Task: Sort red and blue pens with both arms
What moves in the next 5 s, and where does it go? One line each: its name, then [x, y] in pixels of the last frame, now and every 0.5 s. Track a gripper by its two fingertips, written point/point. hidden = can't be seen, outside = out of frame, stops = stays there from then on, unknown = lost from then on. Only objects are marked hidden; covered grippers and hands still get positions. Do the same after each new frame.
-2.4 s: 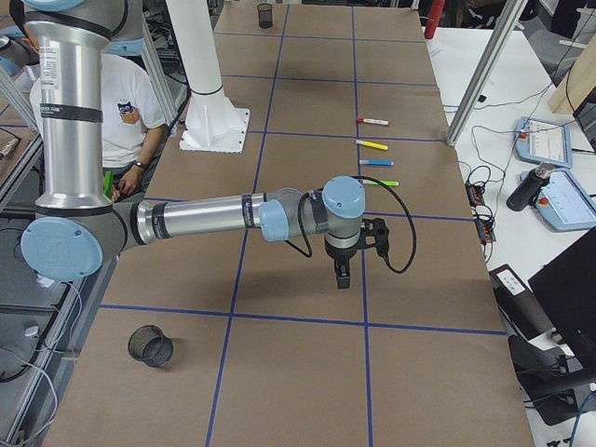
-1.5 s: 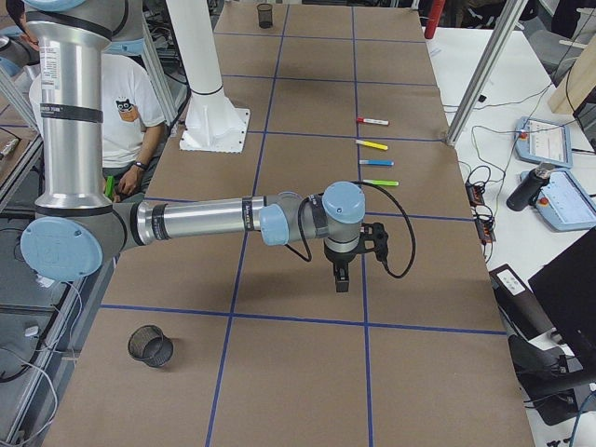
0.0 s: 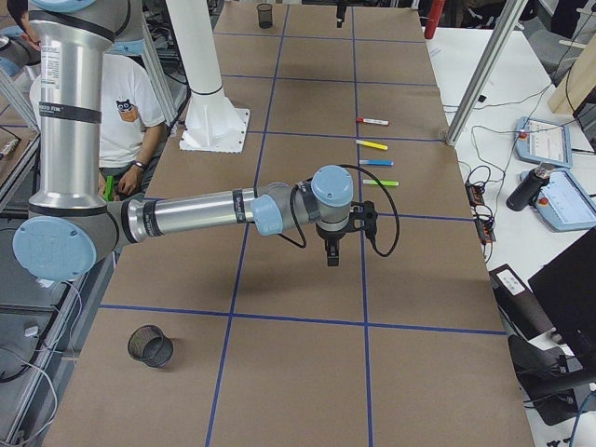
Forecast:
white pen with red cap: [372, 121] [372, 121] [372, 121] [372, 121] [372, 121] [372, 121] [374, 121] [375, 114] [369, 87] [362, 59] [353, 35]
robot's left gripper: [342, 28]/[340, 33] [347, 62]/[344, 70] [361, 95]/[357, 104] [362, 110]/[357, 120] [359, 115]/[356, 123] [359, 116]/[357, 124] [359, 120]/[357, 123] [363, 118]/[363, 120] [367, 98]/[367, 100] [355, 69]/[355, 70] [338, 35]/[339, 36]
robot's right gripper: [332, 228]/[334, 257] [339, 217]/[341, 244] [335, 208]/[338, 233] [334, 206]/[337, 232] [333, 207]/[336, 233] [332, 209]/[334, 235] [330, 211]/[333, 236] [334, 204]/[337, 229] [339, 183]/[342, 206] [343, 159]/[345, 179] [362, 148]/[364, 164]

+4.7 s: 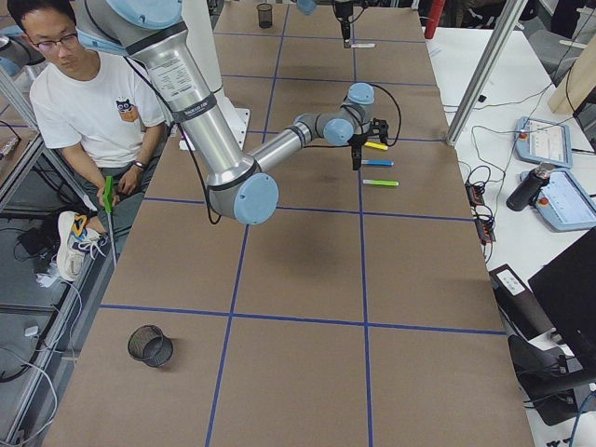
white pen with red cap: [359, 46] [347, 25] [346, 22] [345, 20] [345, 19] [345, 18] [345, 17] hidden hidden hidden hidden
blue pen: [376, 163] [376, 163] [376, 163] [376, 163] [378, 162] [379, 160] [375, 161] [359, 168] [345, 173] [340, 175] [339, 175]
robot's left gripper: [347, 51]/[348, 52] [334, 28]/[334, 29] [333, 26]/[333, 27] [333, 25]/[333, 26] [333, 24]/[334, 25] [333, 23]/[333, 24] [327, 18]/[328, 18] [310, 2]/[310, 3] [296, 1]/[296, 2] [288, 1]/[287, 2] outside
robot's right gripper: [353, 152]/[355, 170] [366, 147]/[367, 162] [366, 151]/[366, 163] [365, 154]/[365, 165] [363, 162]/[362, 165] [363, 162]/[362, 164] [366, 155]/[365, 158] [349, 161]/[349, 165] [326, 169]/[326, 173] stops

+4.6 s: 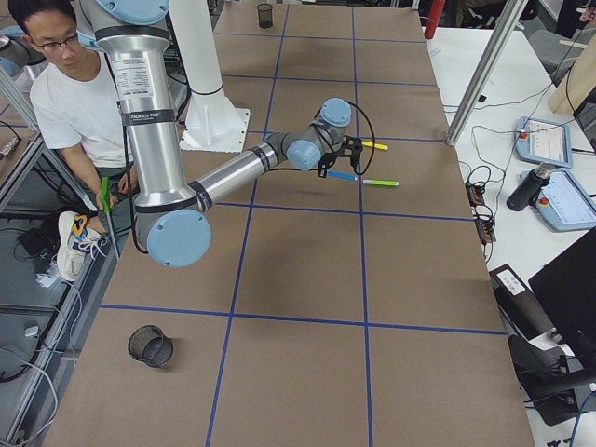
blue pen: [339, 175] [339, 175] [339, 175] [338, 177] [337, 185] [337, 205] [334, 232] [324, 262] [315, 284] [308, 292] [300, 300]
robot's left gripper: [286, 0]/[285, 2] outside outside outside outside outside outside outside outside outside outside
robot's right gripper: [321, 170]/[320, 174] [322, 169]/[321, 173] [322, 170]/[321, 174] [322, 171]/[321, 175] [319, 179]/[318, 183] [322, 199]/[321, 204] [313, 236]/[312, 240] [302, 264]/[302, 269] [293, 279]/[293, 285] [291, 281]/[291, 287] [280, 283]/[280, 289]

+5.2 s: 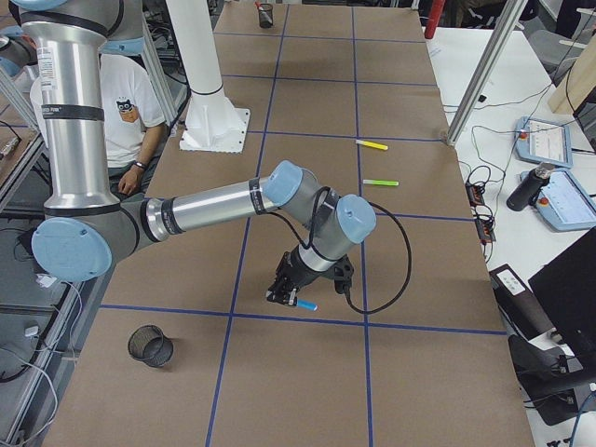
blue pen: [298, 303] [253, 326] [214, 329] [176, 331] [139, 332] [132, 340] [129, 347] [143, 346] stops
robot's left gripper: outside outside outside/[338, 2] outside/[341, 2] outside stops
robot's right gripper: [273, 291]/[272, 297] [233, 315]/[232, 322] [188, 326]/[187, 333] [148, 327]/[146, 334] [119, 325]/[117, 333] [111, 331]/[108, 338] [110, 335]/[107, 342] [128, 324]/[116, 349] [203, 318]/[193, 353] [278, 313]/[276, 349] [319, 309]/[323, 345]

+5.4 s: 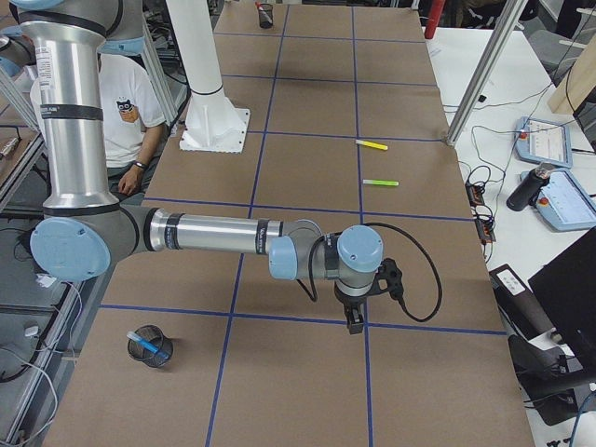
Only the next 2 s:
robot's right gripper: [343, 293]/[350, 326] [351, 279]/[358, 310] [350, 277]/[357, 309] [346, 267]/[351, 298] [338, 266]/[342, 297]

